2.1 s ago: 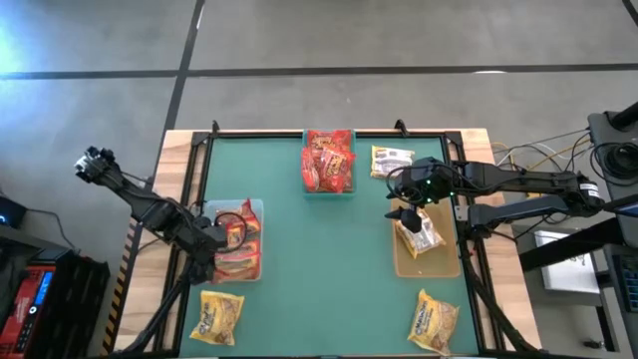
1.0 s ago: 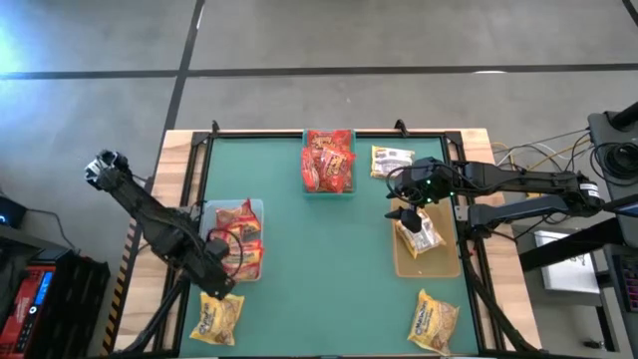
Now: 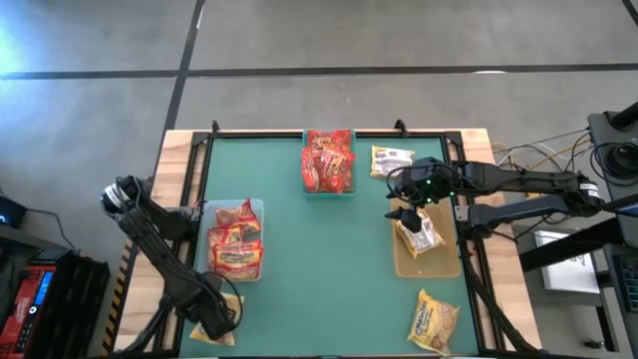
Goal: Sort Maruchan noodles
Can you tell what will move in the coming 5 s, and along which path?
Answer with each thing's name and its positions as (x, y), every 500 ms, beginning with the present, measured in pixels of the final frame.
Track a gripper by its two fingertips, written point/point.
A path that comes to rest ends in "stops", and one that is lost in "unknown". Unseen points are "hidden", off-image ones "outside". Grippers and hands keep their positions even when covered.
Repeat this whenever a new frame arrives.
yellow noodle packet: (217, 318) (235, 314) (281, 287) (293, 283) (293, 283) (293, 283) (293, 283) (293, 283) (294, 283) (299, 278) (315, 258)
pale blue tub of red noodle packets: (232, 240) (234, 238) (243, 227) (251, 219) (251, 219) (251, 219) (239, 232) (234, 236) stops
robot's left gripper: (192, 318)/(203, 323) (210, 316)/(220, 321) (270, 271)/(277, 279) (267, 270)/(273, 279) (268, 254)/(275, 264) (247, 261)/(254, 270) (208, 271)/(216, 280) (229, 268)/(237, 277) (276, 284)/(280, 296) (285, 279)/(289, 290) (306, 252)/(308, 263)

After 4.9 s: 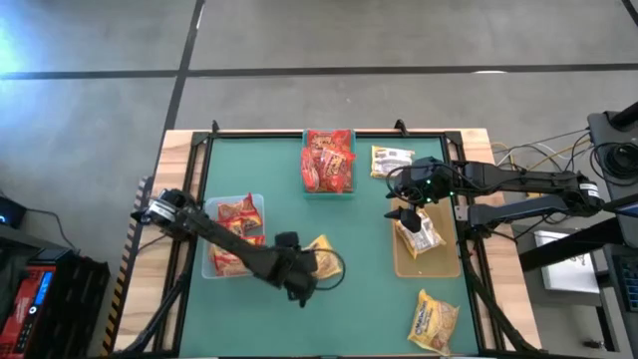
yellow noodle packet: (314, 259) (320, 251) (323, 247) (323, 247) (323, 246) (324, 246) (325, 247) stops
robot's left gripper: (302, 258)/(304, 269) (312, 235)/(314, 246) (299, 237)/(302, 247) (301, 230)/(309, 245) (307, 231)/(315, 246) (309, 226)/(314, 239) (311, 232)/(315, 245) (320, 229)/(322, 243) (312, 235)/(313, 249) (314, 242)/(314, 257) (316, 245)/(316, 260)
robot's right gripper: (385, 214)/(386, 197) (385, 214)/(386, 197) (385, 214)/(386, 197) (385, 214)/(386, 197) (385, 214)/(386, 197) (385, 214)/(386, 197) (379, 210)/(381, 193) (370, 200)/(372, 184) (361, 200)/(368, 190) (346, 224)/(354, 217) (337, 243)/(346, 236)

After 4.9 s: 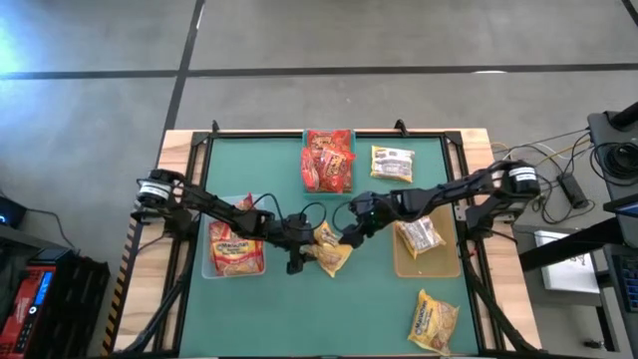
yellow noodle packet: (328, 249) (327, 248) (327, 246) (328, 246) (329, 246) (335, 245) (356, 236) (384, 223) (413, 210) (419, 207) (419, 207)
robot's left gripper: (316, 245)/(316, 260) (316, 244)/(316, 259) (319, 239)/(319, 253) (320, 239)/(321, 253) (317, 235)/(318, 250) (298, 235)/(302, 248) (299, 226)/(303, 238) (299, 222)/(305, 234) (299, 220)/(305, 232) stops
robot's right gripper: (339, 240)/(347, 233) (331, 248)/(338, 242) (328, 251)/(335, 245) (329, 250)/(333, 246) (330, 249)/(332, 247) (331, 251)/(333, 248) (362, 226)/(364, 222) (410, 211)/(410, 205) (422, 211)/(423, 203) (424, 209)/(425, 200) (411, 209)/(415, 203)

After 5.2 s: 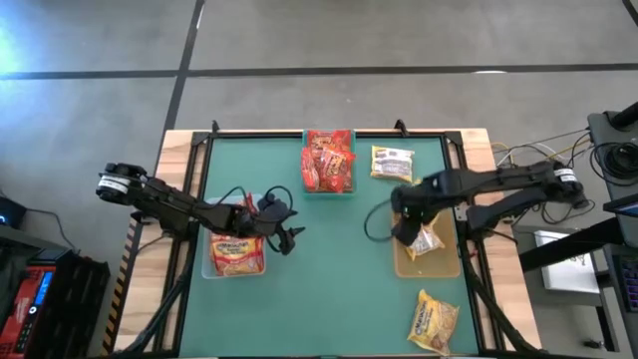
yellow noodle packet: (434, 322) (434, 322) (434, 322) (434, 322) (406, 317) (354, 299) (352, 298) (352, 297) (340, 285) (333, 278) (333, 278)
robot's left gripper: (298, 214)/(304, 227) (297, 209)/(304, 222) (297, 209)/(303, 222) (297, 209)/(303, 222) (297, 209)/(303, 222) (297, 211)/(304, 224) (306, 228)/(309, 241) (310, 243)/(313, 255) (312, 250)/(313, 262) (317, 254)/(320, 265) (319, 254)/(323, 265)
robot's right gripper: (404, 225)/(409, 219) (408, 282)/(414, 276) (440, 328)/(446, 321) (435, 332)/(440, 324) (407, 321)/(408, 312) (353, 303)/(352, 293) (370, 316)/(370, 307) (373, 318)/(374, 308) (355, 301)/(356, 291) (349, 306)/(350, 297) (345, 297)/(346, 288)

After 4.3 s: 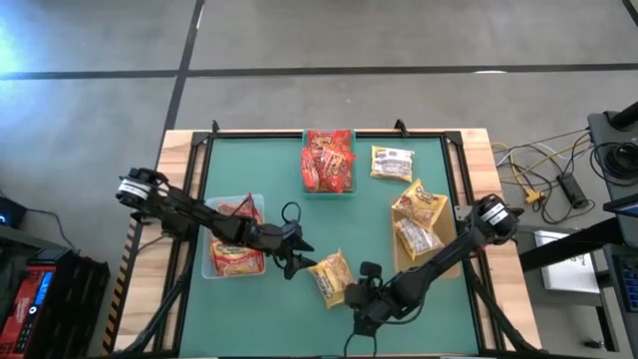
yellow noodle packet: (333, 278) (333, 278) (334, 278) (334, 278) (334, 274) (333, 271) (335, 270) (337, 267) (338, 261) stops
robot's left gripper: (314, 251)/(316, 263) (320, 256)/(323, 267) (319, 254)/(323, 265) (319, 258)/(323, 267) (320, 263)/(325, 271) (318, 263)/(324, 271) (325, 268)/(330, 275) (329, 263)/(332, 268) (330, 258)/(331, 264) (330, 253)/(331, 259) (333, 254)/(334, 261)
robot's right gripper: (351, 302)/(352, 293) (345, 296)/(347, 287) (345, 298)/(346, 289) (346, 297)/(347, 288) (345, 291)/(347, 282) (343, 289)/(344, 281) (343, 286)/(344, 278) (348, 280)/(349, 271) (364, 234)/(369, 227) (348, 231)/(357, 219) (342, 229)/(351, 216)

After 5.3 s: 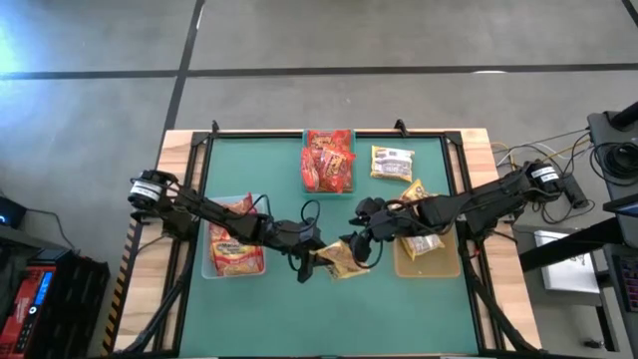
yellow noodle packet: (341, 258) (342, 256) (345, 252) (348, 247) (348, 247) (348, 247) (356, 241) (391, 228) (414, 223) stops
robot's left gripper: (333, 254)/(334, 261) (333, 254)/(333, 261) (336, 247)/(336, 255) (341, 243)/(341, 251) (341, 243)/(341, 250) (341, 240)/(341, 251) (331, 237)/(331, 251) (328, 231)/(329, 245) (327, 228)/(329, 242) (326, 218)/(329, 231) (327, 205)/(331, 217)
robot's right gripper: (340, 236)/(349, 222) (341, 240)/(347, 225) (344, 250)/(349, 233) (344, 254)/(346, 237) (344, 251)/(346, 240) (345, 250)/(346, 241) (354, 247)/(355, 240) (391, 232)/(394, 224) (412, 228)/(417, 217) (418, 214)/(424, 200) (398, 186)/(408, 174)

